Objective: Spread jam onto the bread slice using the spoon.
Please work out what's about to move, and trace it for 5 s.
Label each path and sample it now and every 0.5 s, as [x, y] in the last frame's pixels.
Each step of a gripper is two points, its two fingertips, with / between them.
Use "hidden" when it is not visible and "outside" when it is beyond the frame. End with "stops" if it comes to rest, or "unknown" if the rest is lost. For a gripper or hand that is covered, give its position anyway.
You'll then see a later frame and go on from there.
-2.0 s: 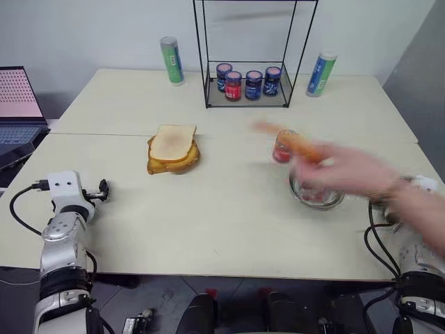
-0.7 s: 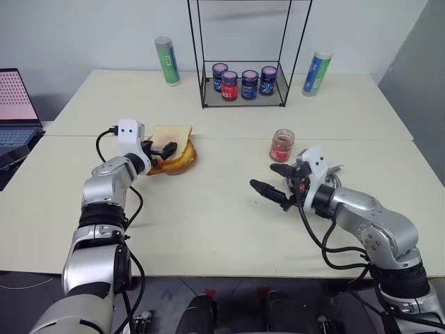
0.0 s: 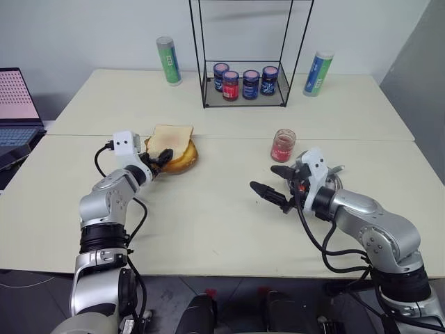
white bread slice: [171, 143] [172, 141] [187, 129] [238, 196] [223, 173] [172, 126] [197, 141] [237, 219] [234, 212] [230, 207] [230, 207]
golden toast slice: [172, 152] [172, 151] [181, 138] [238, 207] [222, 186] [211, 168] stops
left gripper: [171, 150]/[151, 153] [162, 149]/[159, 152] [177, 133]/[174, 136] [220, 201]/[216, 205] [207, 175]/[204, 178] [165, 127]/[164, 131] [188, 143]/[186, 147] [222, 222]/[218, 224] [216, 211]/[213, 213] [216, 204]/[207, 198] [216, 197]/[203, 187]
right gripper: [250, 184]/[270, 168] [251, 182]/[272, 168] [259, 179]/[281, 165] [270, 193]/[289, 177] [269, 188]/[289, 172] [266, 185]/[286, 170] [267, 185]/[286, 169] [272, 189]/[291, 174] [271, 189]/[291, 174] [270, 189]/[290, 173] [275, 186]/[296, 171]

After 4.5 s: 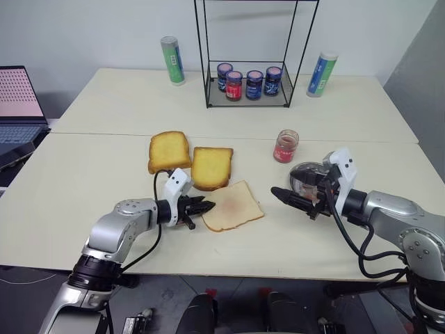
golden toast slice: [211, 168] [214, 167] [217, 165] [221, 161] [225, 154] [161, 120] [157, 141] [161, 142] [159, 143] stops
left gripper: [216, 204]/[207, 198] [216, 197]/[203, 187] [217, 189]/[200, 177] [218, 179]/[201, 169] [219, 168]/[213, 166] [169, 135]/[165, 134] [176, 157]/[160, 154] [208, 182]/[185, 166] [231, 183]/[213, 158] [240, 189]/[226, 160] [248, 193]/[236, 162]
right gripper: [270, 189]/[290, 173] [275, 186]/[296, 171] [280, 184]/[301, 170] [283, 182]/[304, 168] [283, 182]/[305, 168] [280, 182]/[300, 168] [277, 181]/[298, 167] [295, 175]/[316, 165] [316, 167]/[334, 166] [324, 162]/[334, 168] [332, 160]/[334, 167]

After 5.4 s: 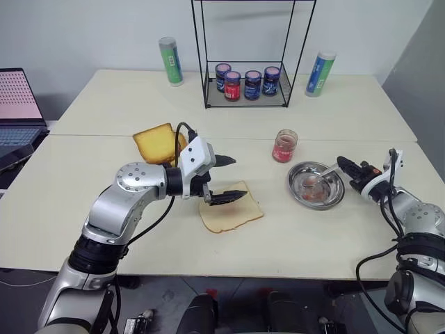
metal spoon: [321, 175] [323, 154] [298, 125] [296, 129] [293, 132] [293, 131] [271, 142] [250, 152] [233, 174] [227, 185] [221, 189]
left gripper: [248, 192]/[236, 161] [244, 185]/[231, 156] [247, 176]/[231, 150] [245, 176]/[228, 150] [243, 176]/[226, 150] [242, 175]/[224, 150] [227, 196]/[207, 170] [212, 217]/[191, 190] [201, 239]/[178, 213] [200, 238]/[177, 212] [199, 236]/[176, 211]
right gripper: [338, 157]/[339, 162] [340, 130]/[341, 136] [310, 95]/[311, 102] [306, 101]/[307, 107] [303, 107]/[304, 113] [302, 108]/[303, 114] [280, 116]/[282, 122] [258, 124]/[260, 131] [236, 145]/[238, 151] [222, 159]/[226, 164] [227, 161]/[229, 166]

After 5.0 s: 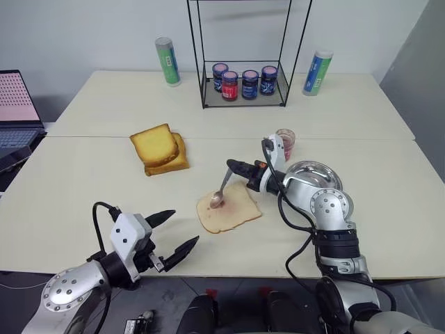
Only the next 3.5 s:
metal spoon: [221, 189] [244, 184] [216, 196] [246, 188] [284, 164] [334, 173] [325, 175] [325, 177]
left gripper: [199, 236]/[176, 211] [198, 234]/[175, 209] [199, 236]/[176, 212] [201, 232]/[178, 207] [236, 212]/[221, 177] [273, 203]/[261, 170] stops
right gripper: [227, 161]/[229, 166] [252, 159]/[254, 164] [222, 168]/[225, 173] [255, 164]/[258, 168] [300, 137]/[302, 143] [355, 152]/[355, 159] [345, 159]/[345, 167] [345, 157]/[344, 171]

